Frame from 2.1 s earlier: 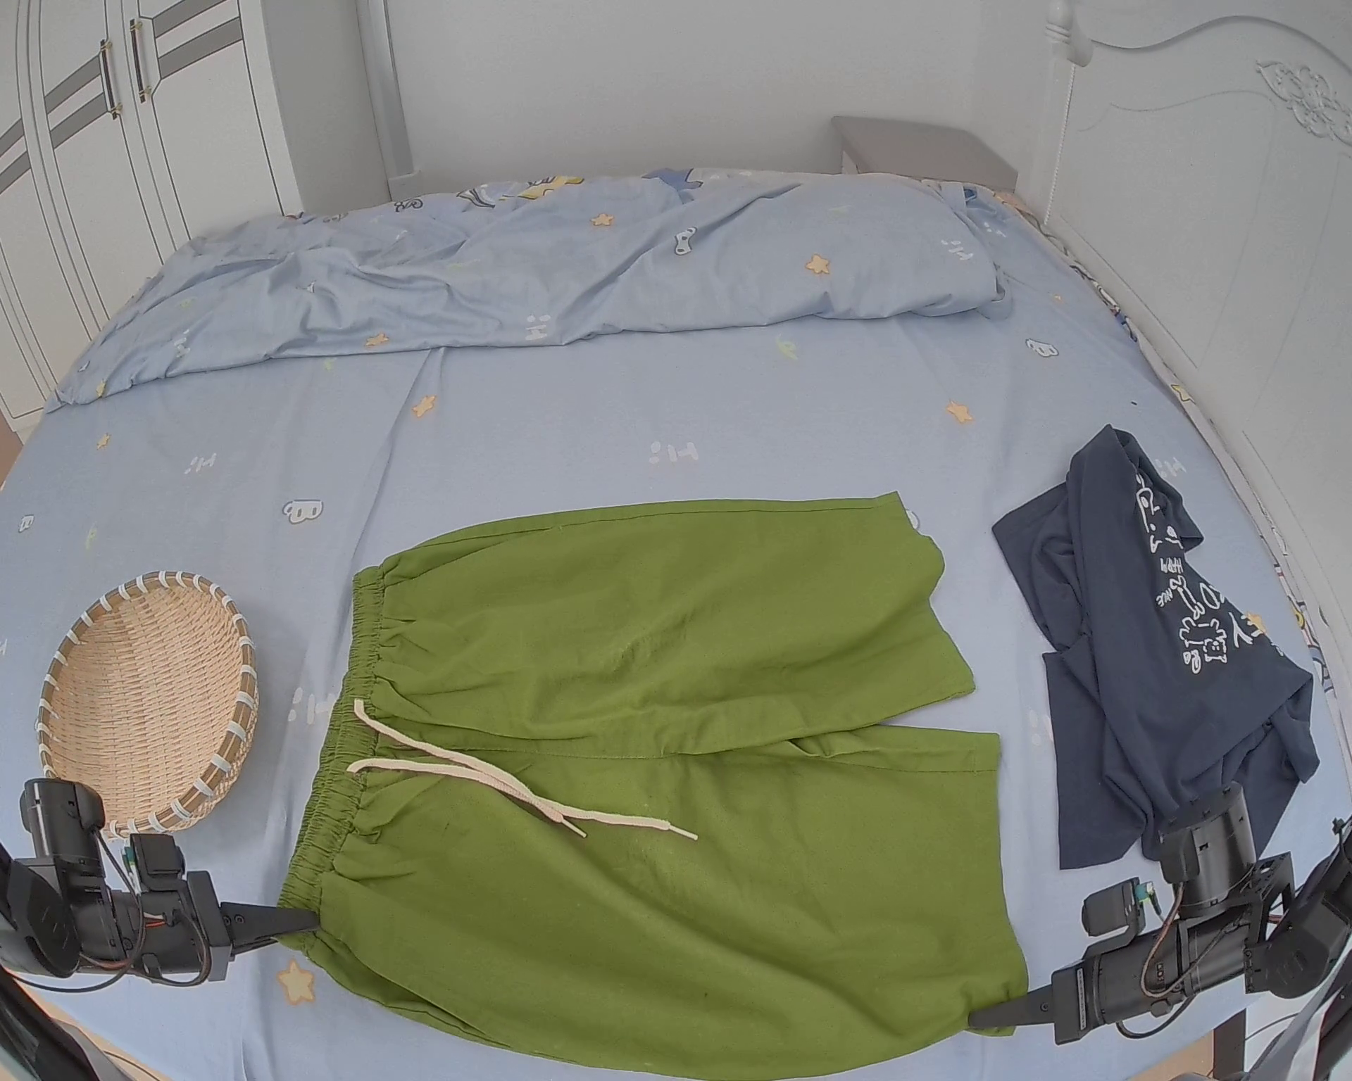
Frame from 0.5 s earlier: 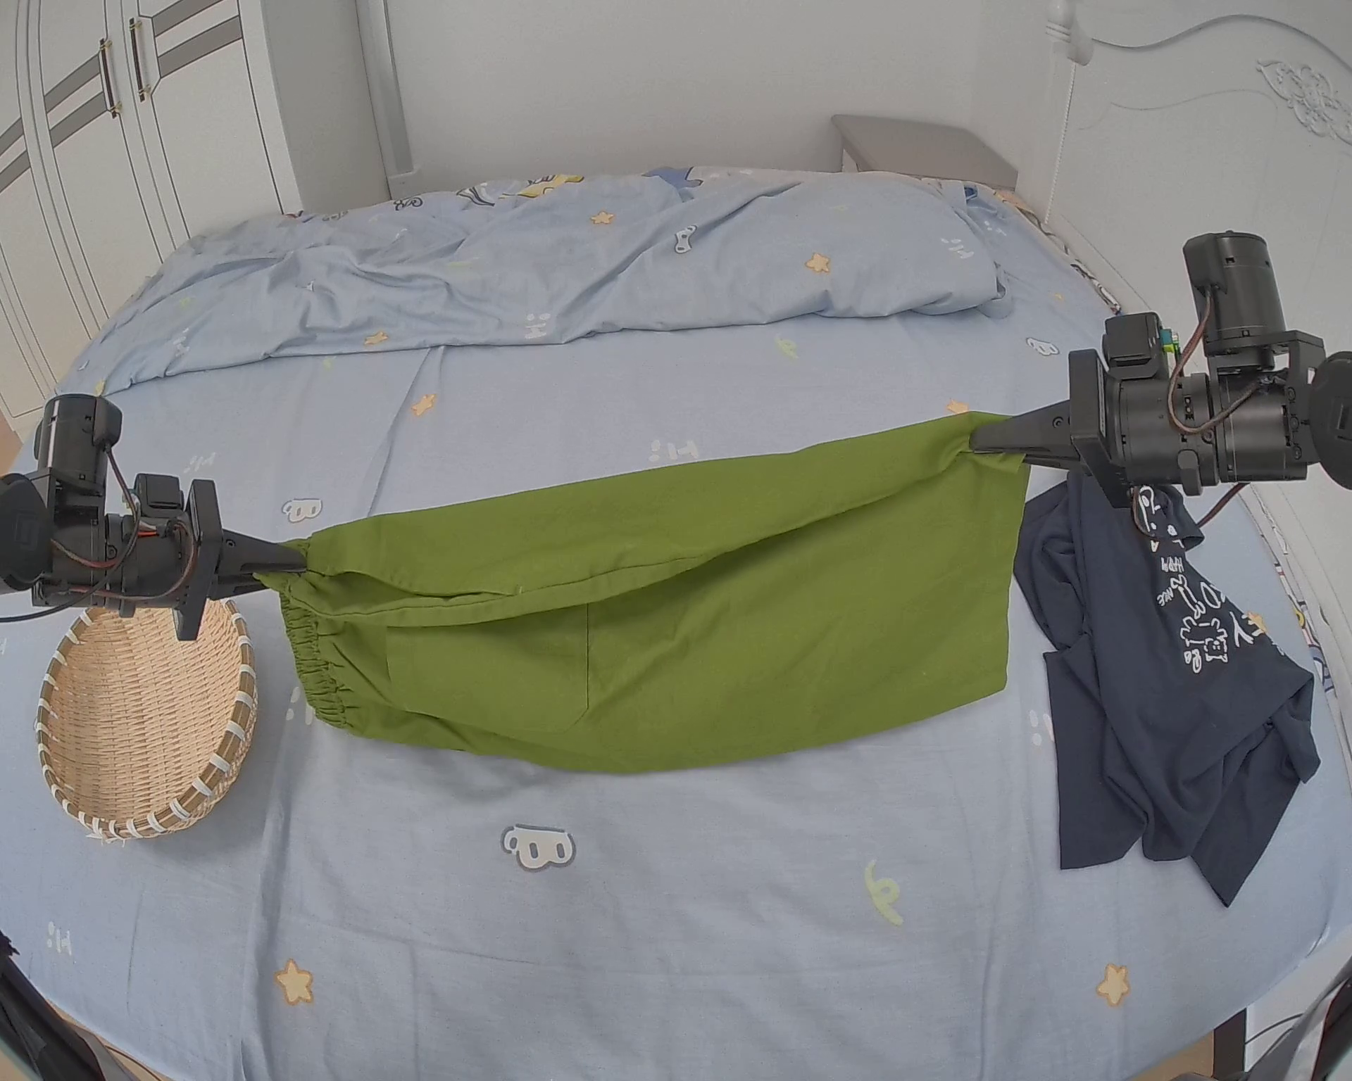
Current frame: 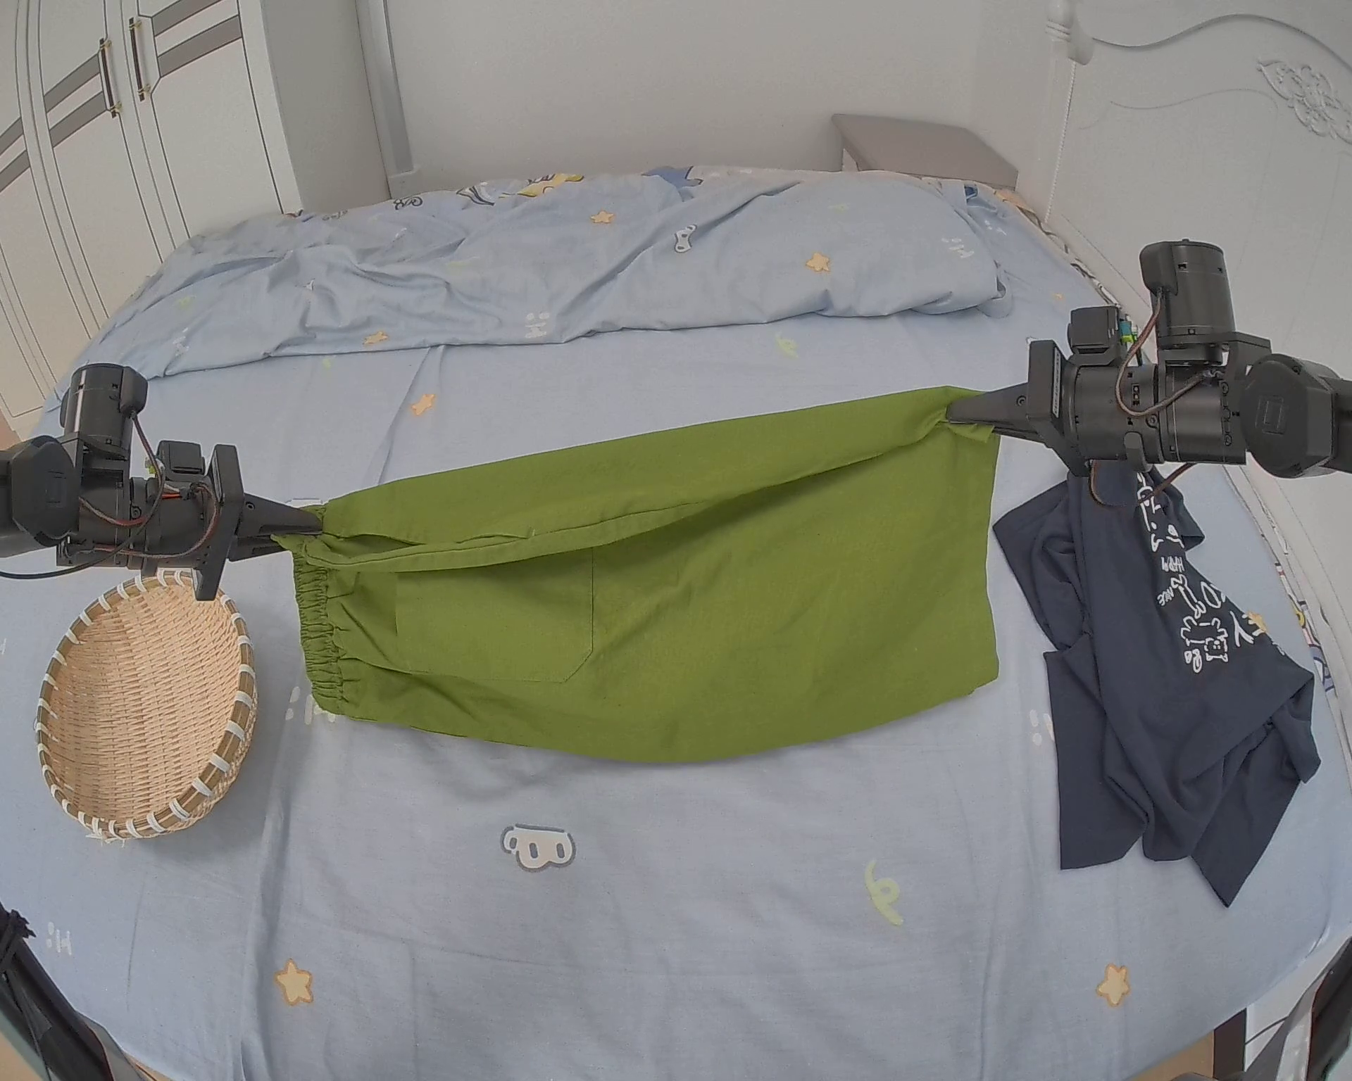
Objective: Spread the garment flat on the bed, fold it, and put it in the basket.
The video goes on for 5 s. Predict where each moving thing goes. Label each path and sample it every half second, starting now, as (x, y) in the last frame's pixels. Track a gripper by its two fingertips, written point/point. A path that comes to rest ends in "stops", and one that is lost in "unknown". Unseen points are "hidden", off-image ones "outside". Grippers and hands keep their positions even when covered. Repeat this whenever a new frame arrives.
green shorts: (672, 591) (663, 579) (660, 603) (659, 621) stops
robot's left gripper: (306, 528)/(310, 519) (312, 532)/(316, 524) (326, 550)/(330, 542) (331, 581)/(369, 508) (386, 532)/(423, 449) (390, 490)/(420, 407) (345, 528)/(381, 437) (309, 622)/(361, 563) (341, 639)/(393, 586) (345, 646)/(396, 593) (378, 631)/(394, 608)
robot's right gripper: (948, 416)/(953, 421) (926, 399)/(931, 403) (905, 436)/(910, 439) (862, 457)/(916, 488) (854, 491)/(915, 522) (901, 491)/(960, 524) (939, 485)/(993, 517) (958, 475)/(1008, 509) stops

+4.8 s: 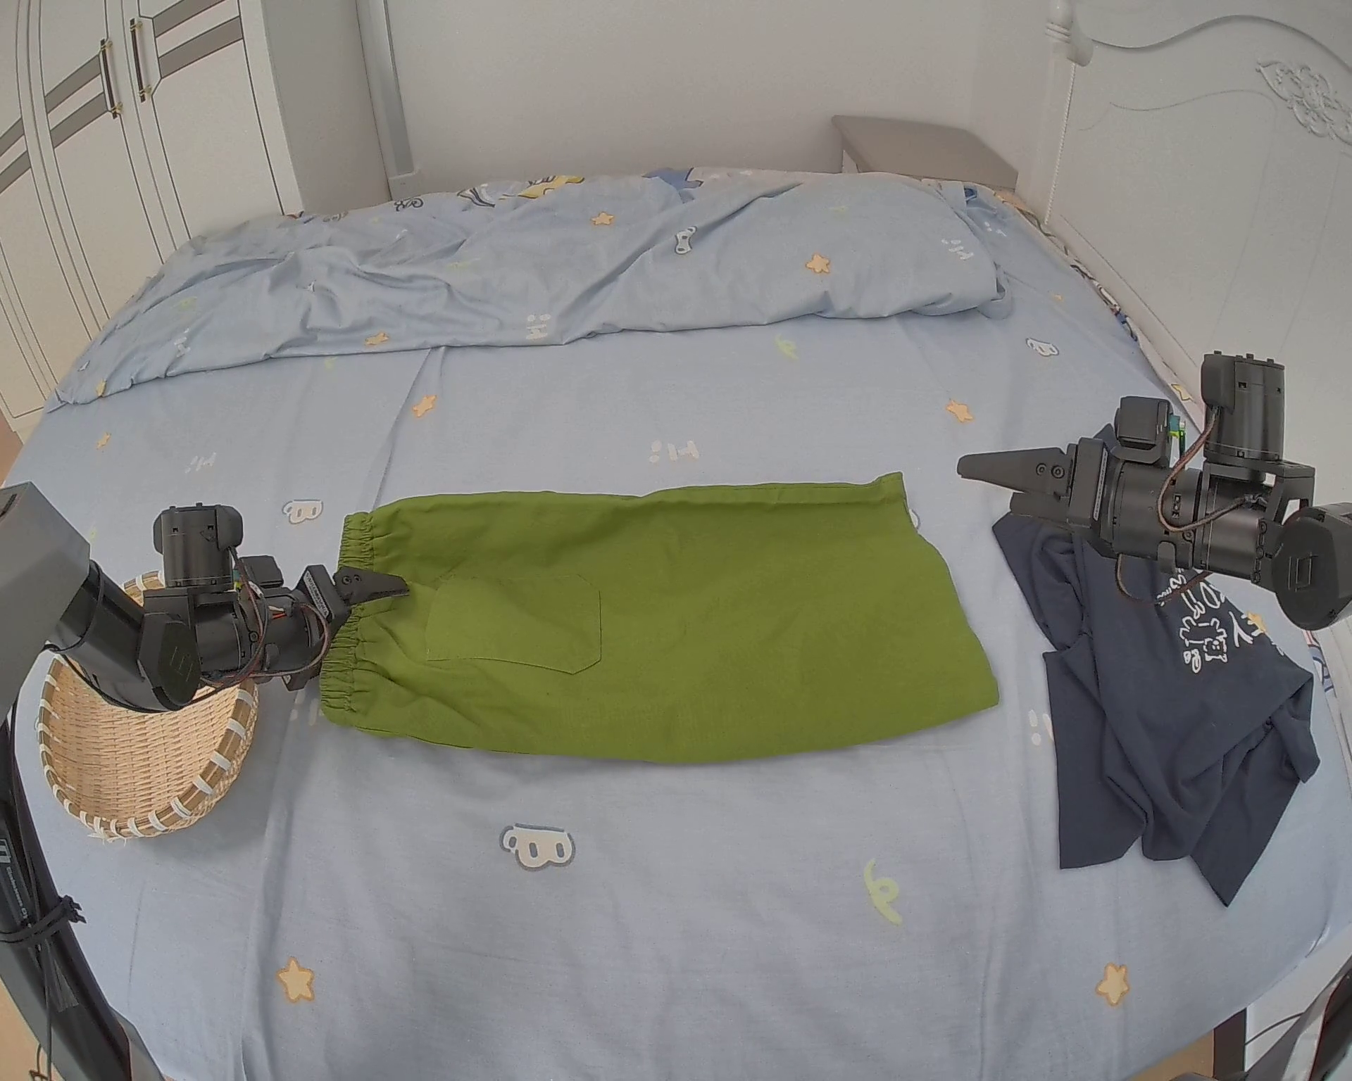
green shorts: (657, 621) (657, 621) (655, 619) (653, 619) (653, 619) (653, 619) (654, 616) (658, 628) (665, 702) (665, 823) (661, 888)
robot's left gripper: (357, 648)/(400, 588) (384, 624)/(390, 614) (380, 613)/(386, 603) (379, 608)/(385, 598) (378, 606)/(385, 596) (379, 607)/(385, 597) (378, 605)/(385, 595) (374, 623)/(381, 612) (357, 693)/(365, 684) (338, 826)/(347, 820) (322, 893)/(331, 889)
robot's right gripper: (955, 472)/(1006, 506) (958, 471)/(1008, 505) (953, 571)/(1010, 600) (937, 610)/(986, 632) (894, 645)/(942, 665) (880, 647)/(922, 669) (910, 652)/(913, 655) (930, 640)/(933, 642) (949, 695)/(953, 697) (969, 879)/(972, 879) (972, 949)/(975, 948)

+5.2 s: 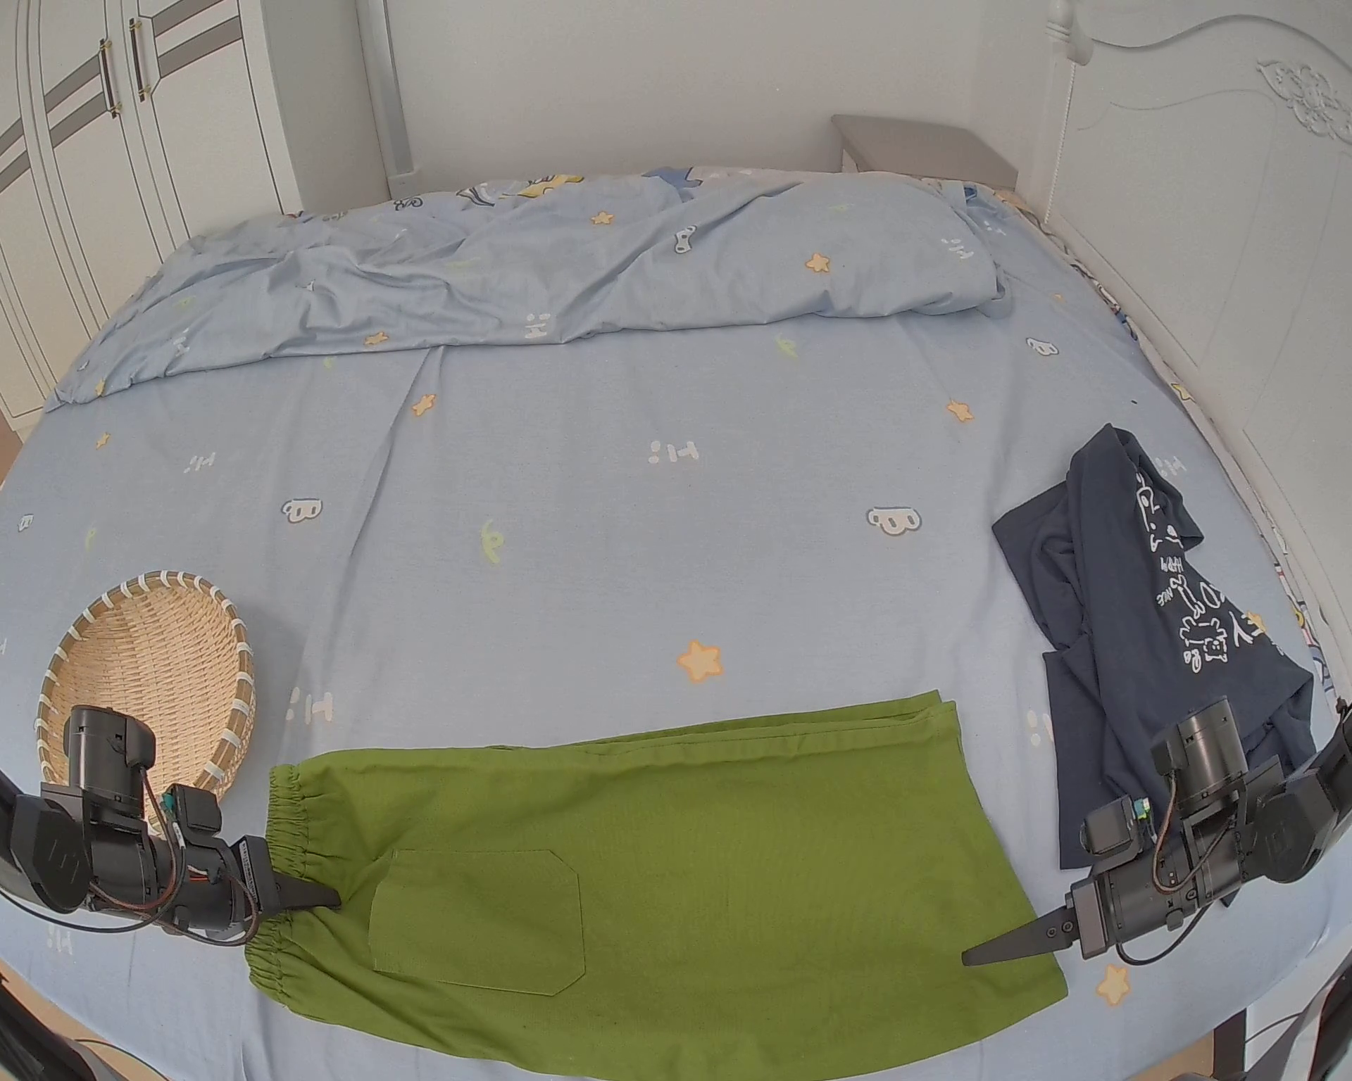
green shorts: (659, 899) (625, 891) (591, 883) (558, 874) (570, 861) (603, 859) (676, 868) (715, 883) (739, 899) stops
robot's left gripper: (320, 895)/(329, 891) (294, 867)/(304, 863) (235, 823)/(245, 821) (210, 782)/(221, 780) (253, 762)/(268, 762) (371, 763)/(391, 760) (570, 797)/(595, 792) (690, 832)/(717, 827) (690, 854)/(831, 831) (720, 822)/(883, 763) (480, 763)/(571, 672)
robot's right gripper: (960, 959)/(980, 949) (964, 895)/(1009, 875) (991, 754)/(1036, 739) (1003, 738)/(1047, 723) (1006, 734)/(1049, 719) (1006, 729)/(1052, 713) (1005, 729)/(1051, 714) (1004, 732)/(1050, 717) (1001, 736)/(1048, 719) (982, 762)/(1029, 739) (911, 902)/(971, 878)

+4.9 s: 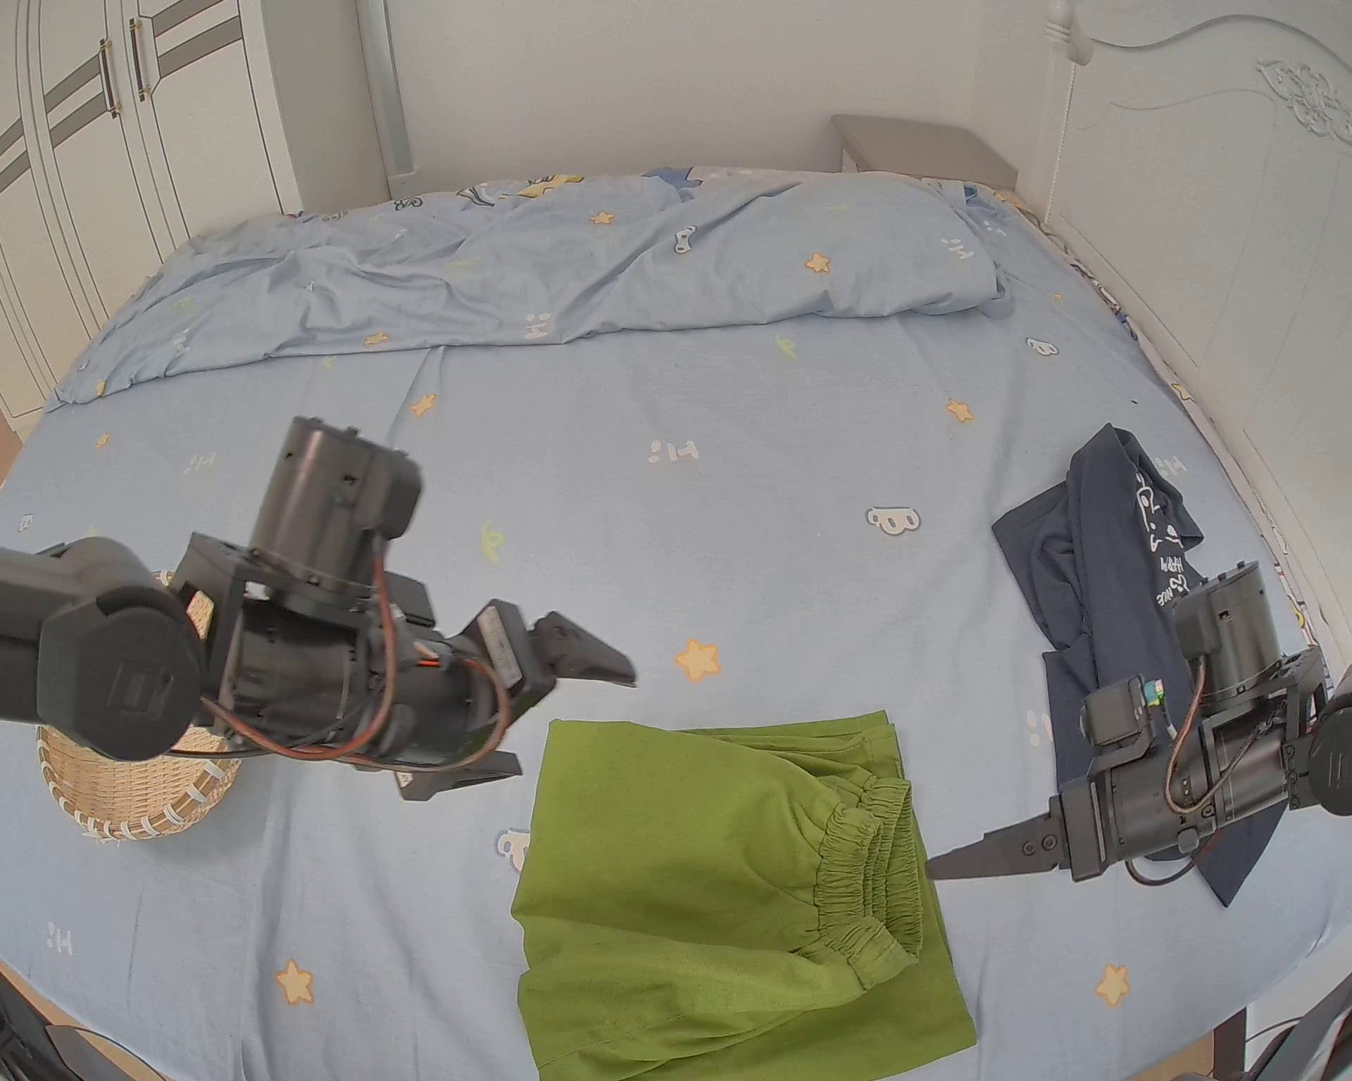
green shorts: (737, 904) (737, 904) (737, 904) (737, 904) (752, 905) (770, 906) (773, 906) (772, 906) (771, 906) (755, 896) (666, 854)
robot's left gripper: (516, 756)/(621, 666) (438, 776)/(511, 685) (436, 775)/(507, 684) (438, 774)/(510, 683) (459, 807)/(532, 721) (503, 877)/(588, 818) (543, 910)/(627, 865) (596, 915)/(677, 881) (646, 917)/(725, 882) (676, 911)/(685, 907) (597, 804)/(604, 796)
robot's right gripper: (924, 869)/(980, 842) (856, 966)/(931, 956) (807, 950)/(887, 953) (821, 944)/(862, 949) (875, 976)/(884, 976) (931, 967)/(939, 966) (902, 958)/(964, 948) (941, 809)/(992, 814) (975, 679)/(1018, 702) (980, 649)/(1022, 678) (971, 587)/(1018, 632)

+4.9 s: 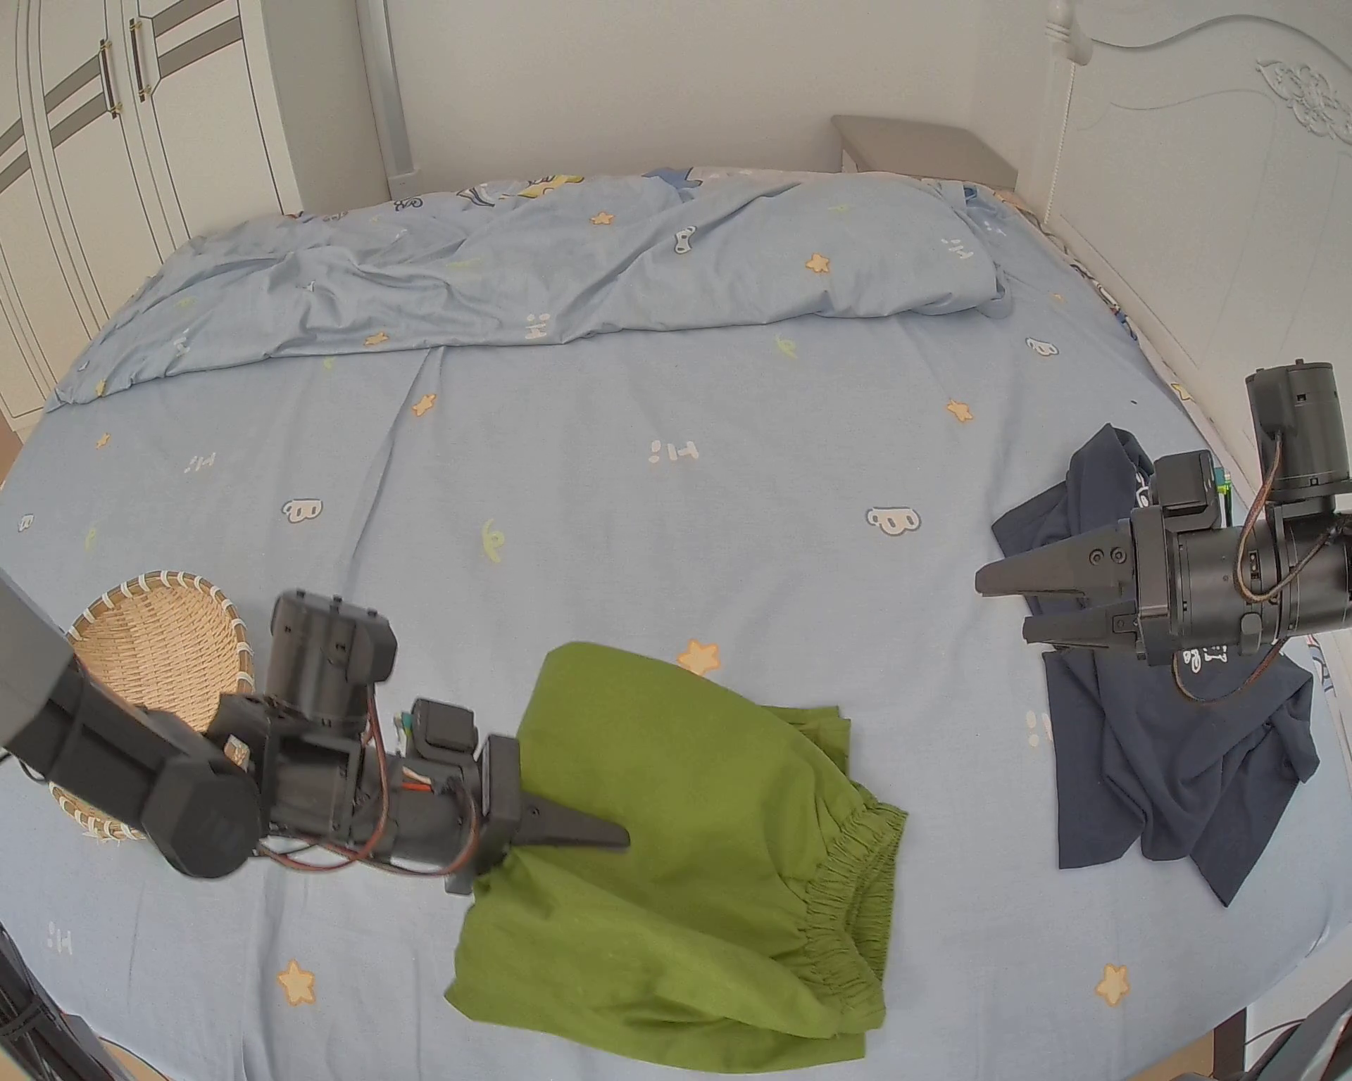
green shorts: (676, 866) (624, 809) (571, 753) (573, 758) (570, 727) (469, 611) (380, 600) (358, 666) (363, 702) (354, 710) (340, 709)
robot's left gripper: (612, 838)/(619, 831) (533, 697)/(539, 689) (522, 677)/(528, 668) (542, 699)/(549, 690) (578, 709)/(588, 706) (440, 512)/(447, 506) (306, 492)/(312, 485) (271, 615)/(276, 607) (281, 697)/(286, 690) (286, 730)/(293, 723) (283, 756)/(307, 737)

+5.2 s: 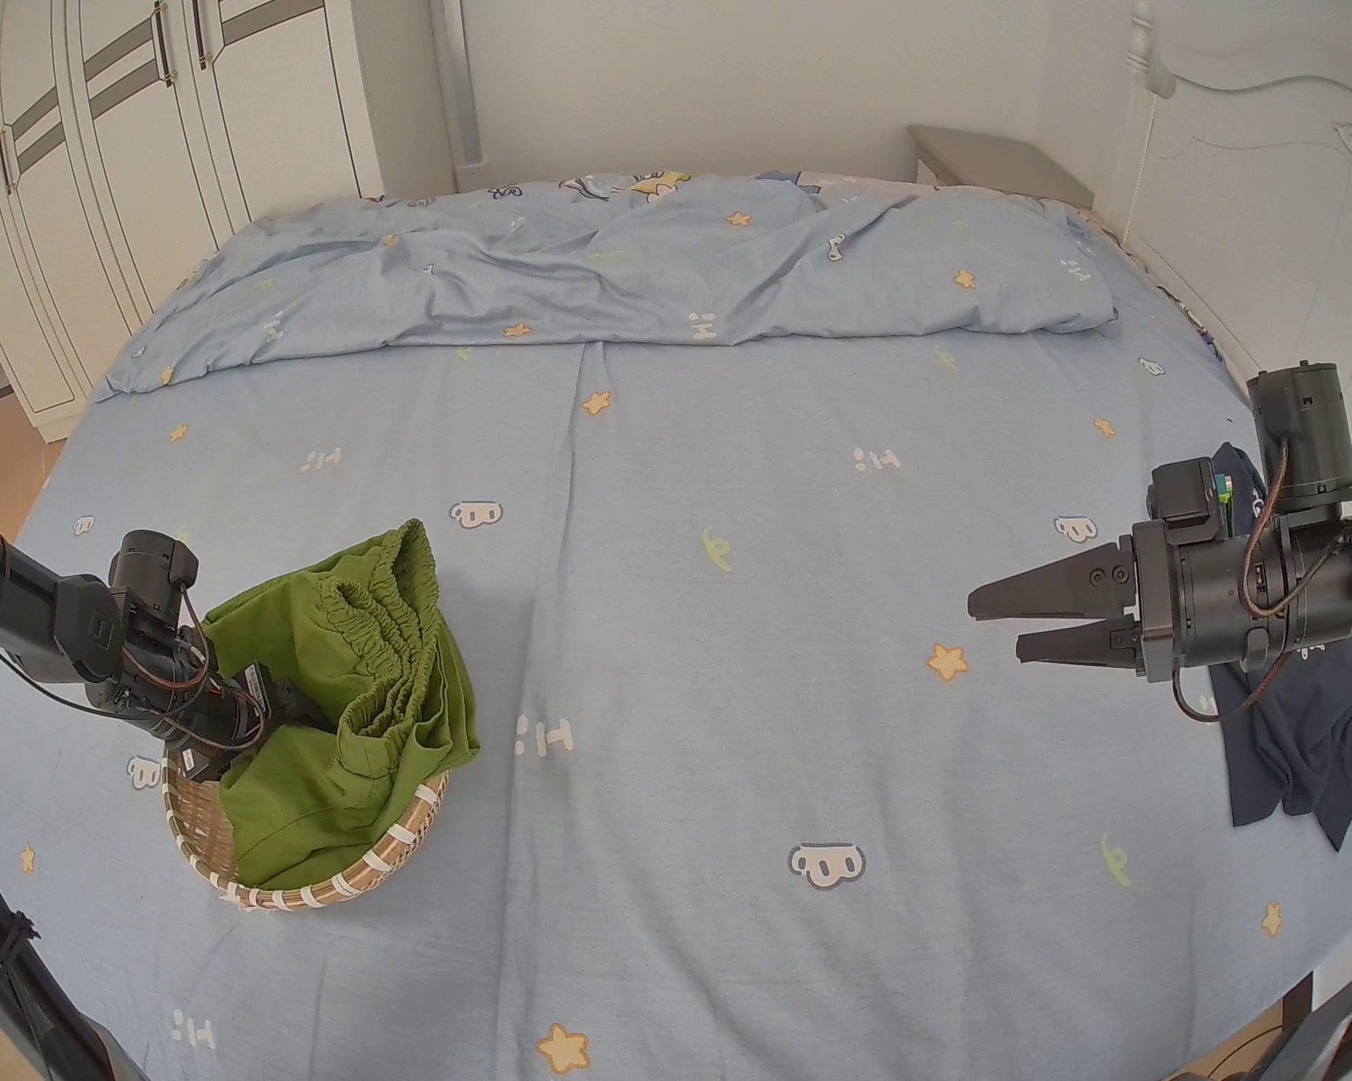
robot's left gripper: (253, 768)/(321, 721) (198, 708)/(271, 653) (144, 677)/(226, 612) (13, 821)/(57, 762) (48, 1000)/(82, 976) (37, 923)/(110, 956) (63, 907)/(157, 961) stops
robot's right gripper: (967, 610)/(1013, 650) (967, 608)/(1014, 648) (980, 604)/(1028, 643) (1124, 769)/(1172, 744) (1219, 941)/(1263, 878) (1228, 1004)/(1277, 922) (1272, 917)/(1343, 854) (1267, 907)/(1341, 867) (1250, 920)/(1308, 871) (1289, 886)/outside (1271, 908)/(1343, 851)

